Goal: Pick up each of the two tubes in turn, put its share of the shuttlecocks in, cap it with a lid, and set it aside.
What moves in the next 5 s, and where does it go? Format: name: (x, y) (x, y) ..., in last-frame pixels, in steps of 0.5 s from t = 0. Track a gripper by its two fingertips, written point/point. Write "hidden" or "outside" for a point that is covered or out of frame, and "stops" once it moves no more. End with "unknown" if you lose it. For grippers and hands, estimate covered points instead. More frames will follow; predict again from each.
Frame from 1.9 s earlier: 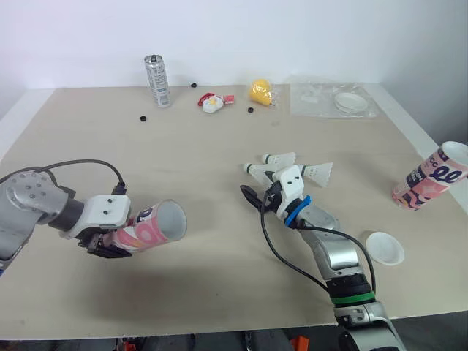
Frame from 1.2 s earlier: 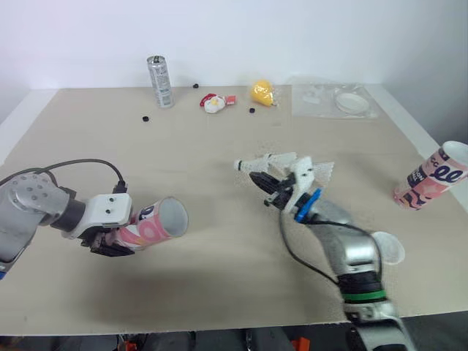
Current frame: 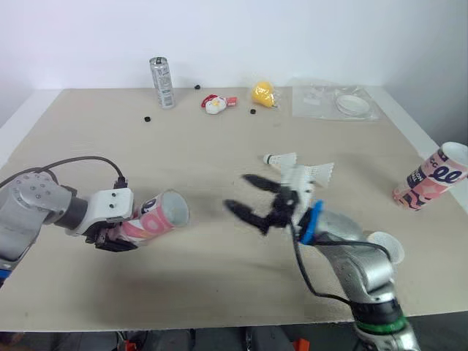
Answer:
white shuttlecock: (317, 173) (317, 173) (317, 173) (303, 172) (246, 186) (195, 203) hidden hidden hidden hidden hidden
white shuttlecock: (281, 162) (281, 162) (281, 162) (281, 162) (281, 162) (281, 162) (281, 162) (281, 162) (264, 170) (224, 189) (187, 205)
right gripper: (224, 202)/(242, 176) (301, 184)/(331, 173) (298, 177)/(308, 174) (291, 177)/(296, 174) (238, 196)/(242, 192) (196, 207)/(205, 191) (228, 183)/(247, 159) (267, 166)/(284, 158) (254, 176)/(260, 172) (222, 199)/(226, 194) (189, 219)/(190, 203)

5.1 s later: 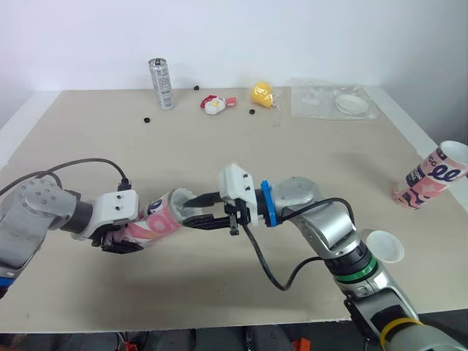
pink shuttlecock tube: (154, 219) (154, 219) (153, 219) (168, 201) (194, 186) (220, 192) (224, 195) (224, 195) (229, 194) (235, 193) (234, 193)
white shuttlecock: (179, 208) hidden hidden hidden (199, 176) (221, 180) (224, 184) (224, 184) (229, 183) (234, 182) (234, 182)
white round lid: (385, 247) (385, 247) (385, 247) (385, 247) (385, 247) (385, 247) (385, 247) (384, 244) (321, 205) (242, 158) (242, 158)
left gripper: (143, 249)/(136, 222) (144, 247)/(137, 220) (144, 247)/(137, 220) (165, 234)/(155, 207) (199, 219)/(185, 197) (234, 217)/(212, 203) (240, 217)/(217, 205) (240, 217)/(217, 205) (244, 216)/(221, 205) (249, 215)/(225, 204) (249, 215)/(224, 204)
right gripper: (182, 223)/(183, 205) (172, 210)/(171, 203) (155, 214)/(154, 209) (196, 194)/(195, 189) (274, 186)/(278, 175) (360, 216)/(370, 194) (380, 237)/(390, 215) (381, 234)/(385, 228) (320, 195)/(323, 190) (243, 146)/(246, 140) (241, 148)/(244, 143)

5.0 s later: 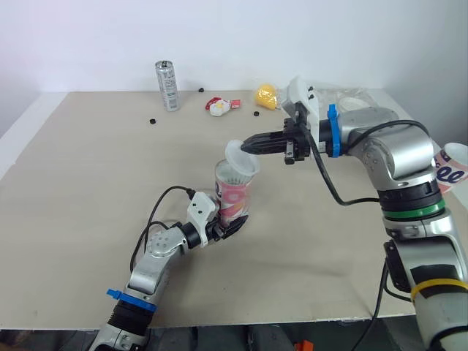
white round lid: (242, 158) (237, 165) (238, 167) (238, 168) (239, 169) (238, 169) (238, 169) (239, 170) (241, 170) stops
right gripper: (241, 148)/(244, 143) (236, 153)/(239, 148) (236, 158)/(238, 153) (235, 159)/(236, 153) (234, 159)/(234, 154) (233, 160)/(232, 155) (232, 161)/(232, 155) (233, 161)/(232, 156) (234, 162)/(233, 157) stops

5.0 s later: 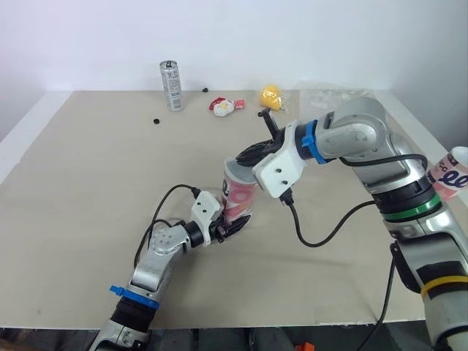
pink shuttlecock tube: (241, 192) (241, 192) (241, 192) (240, 193) (239, 194) (238, 196) (238, 199) (237, 203) (237, 204) (274, 189) (344, 169)
white round lid: (244, 170) (244, 170) (244, 170) (243, 171) (242, 173) (240, 175) (240, 179) (239, 182) (238, 183) (281, 168) (361, 148)
left gripper: (252, 215)/(227, 204) (252, 215)/(227, 204) (252, 215)/(228, 204) (252, 216)/(228, 204) (251, 216)/(227, 205) (249, 220)/(226, 207) (239, 233)/(223, 212) (230, 247)/(219, 218) (224, 254)/(217, 221) (238, 231)/(227, 199) (263, 199)/(247, 170)
right gripper: (237, 162)/(235, 158) (237, 162)/(231, 150) (230, 137)/(225, 120) (231, 165)/(228, 157) (229, 175)/(228, 171) (227, 182)/(227, 176) (229, 202)/(232, 187) (231, 222)/(237, 198) (231, 233)/(239, 205) (261, 215)/(275, 198) (318, 193)/(339, 185)

